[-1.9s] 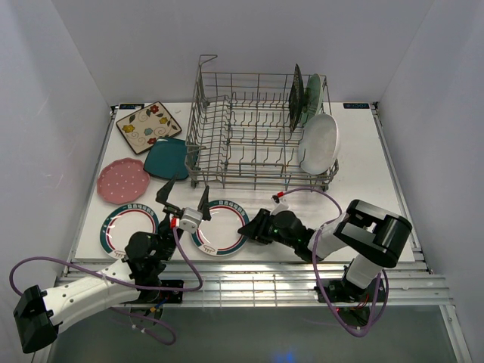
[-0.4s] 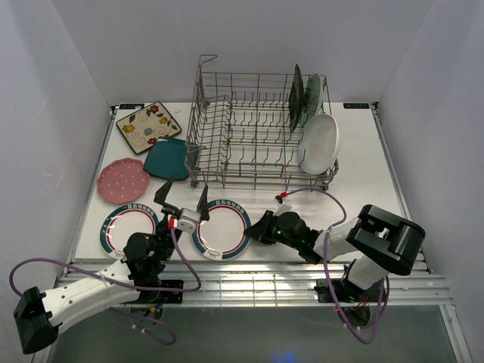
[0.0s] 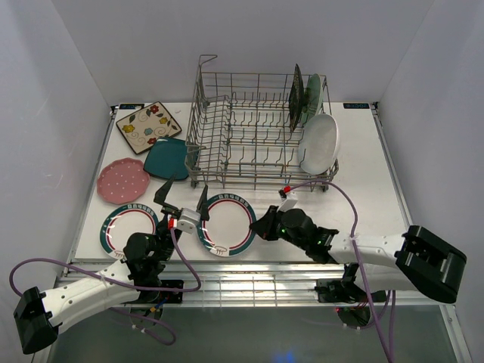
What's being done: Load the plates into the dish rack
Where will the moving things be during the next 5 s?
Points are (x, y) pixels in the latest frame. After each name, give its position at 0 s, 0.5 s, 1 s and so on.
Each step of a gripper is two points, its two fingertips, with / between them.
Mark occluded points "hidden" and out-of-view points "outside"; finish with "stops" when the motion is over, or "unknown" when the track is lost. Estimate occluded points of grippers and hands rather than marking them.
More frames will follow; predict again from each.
white round plate with green and red rim: (226, 225) (228, 212) (232, 184) (248, 149) (267, 130) (282, 127) (291, 129) (299, 130) (300, 132) (297, 136) (297, 139)
robot's right gripper: (250, 225)/(251, 225) (252, 211)/(252, 211) (258, 186)/(259, 186) (275, 157)/(276, 157) (289, 141)/(289, 141) (304, 135)/(304, 135) (308, 132)/(309, 132) (310, 132)/(310, 132) (309, 132)/(309, 132) (303, 135)/(304, 135) (303, 139)/(304, 139)

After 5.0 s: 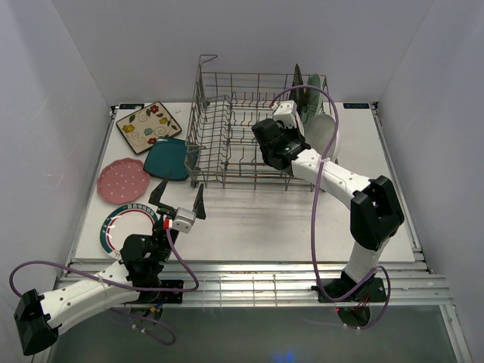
robot's left gripper: (173, 171)/(203, 182) (174, 171)/(204, 183) (173, 169)/(203, 180) (152, 139)/(184, 147) (157, 135)/(184, 144) (166, 126)/(191, 135) (169, 130)/(193, 138) (164, 129)/(189, 136) (158, 136)/(184, 142) (145, 144)/(172, 148) (131, 153)/(154, 151)
robot's right gripper: (303, 139)/(304, 138) (302, 143)/(307, 143) (303, 135)/(317, 137) (286, 141)/(311, 140) (273, 162)/(291, 157) (274, 168)/(290, 164) (281, 168)/(288, 167) (283, 167)/(285, 167) (288, 164)/(292, 163) (285, 161)/(303, 159) (280, 170)/(301, 165)

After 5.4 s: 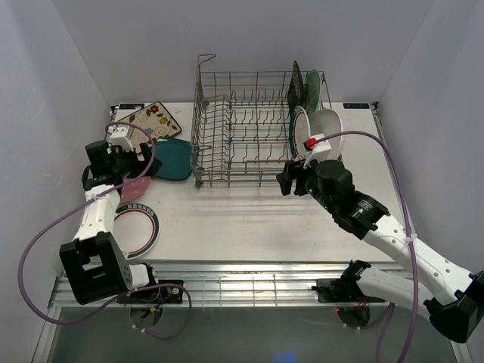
robot's left gripper: (139, 163)/(160, 162) (131, 153)/(152, 154) (135, 146)/(151, 146) (136, 146)/(152, 146) (139, 147)/(153, 148) (145, 149)/(157, 150) (145, 150)/(157, 151) (141, 154)/(153, 155) (143, 157)/(155, 157) (147, 157)/(158, 157) (154, 161)/(164, 160)
robot's right gripper: (277, 175)/(297, 170) (273, 180)/(293, 173) (272, 181)/(292, 173) stops

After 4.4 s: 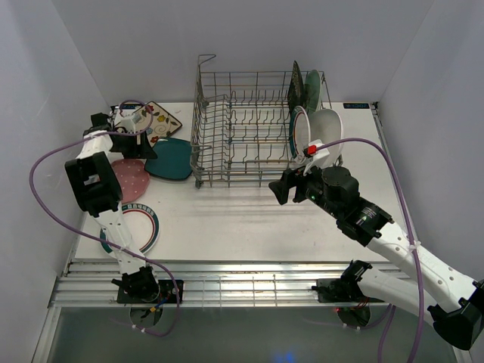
teal square plate: (168, 159) (171, 158) (172, 158) (170, 157) (165, 154) (157, 150) (150, 143) (142, 128) (139, 109) (154, 105) (162, 111)
robot's left gripper: (146, 157)/(157, 157) (154, 161)/(164, 160) (155, 160)/(161, 159) (154, 158)/(156, 158) (147, 151)/(148, 150) (136, 141)/(137, 141) (129, 132)/(130, 131) (120, 119)/(121, 118) (114, 98)/(115, 98) (123, 88)/(124, 88) (132, 97)/(132, 96)
robot's right gripper: (269, 184)/(290, 175) (270, 184)/(290, 174) (270, 183)/(290, 174) (270, 184)/(291, 174) (270, 184)/(290, 174) (269, 185)/(289, 175) (267, 187)/(286, 176) (261, 190)/(278, 178) (255, 192)/(271, 179) (249, 188)/(264, 174) (235, 171)/(249, 159)

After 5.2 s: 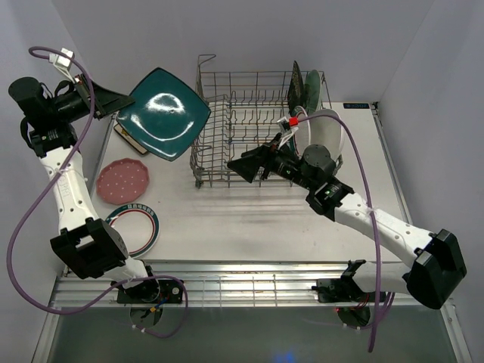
teal square plate: (163, 114) (166, 117) (169, 117) (171, 116) (173, 116) (178, 119) (195, 113) (227, 104) (257, 100) hidden hidden
robot's left gripper: (133, 98)/(134, 98) (137, 100)/(137, 100) (140, 100)/(140, 99) (143, 100)/(143, 100) (144, 101)/(144, 101) (147, 108)/(149, 106) (147, 108)/(151, 106) (142, 109)/(149, 108) (139, 124)/(152, 124) (136, 133)/(153, 135) (136, 138)/(153, 138)
robot's right gripper: (228, 163)/(240, 154) (205, 140)/(214, 139) (194, 131)/(201, 129) (189, 133)/(191, 133) (190, 132)/(191, 132) (197, 133)/(198, 133) (208, 129)/(209, 129) (246, 116)/(248, 116) (272, 114)/(275, 114) (273, 92)/(276, 92) (287, 88)/(289, 87)

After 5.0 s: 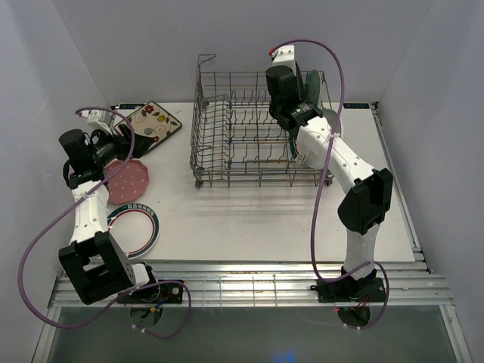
robot's right gripper: (287, 88)/(289, 87) (291, 95)/(293, 95) (293, 92)/(295, 92) (291, 90)/(293, 90) (291, 96)/(293, 96) (295, 93)/(297, 93) (296, 90)/(298, 90) (294, 81)/(296, 81) (292, 75)/(293, 75) (289, 81)/(291, 81) (290, 87)/(292, 87)

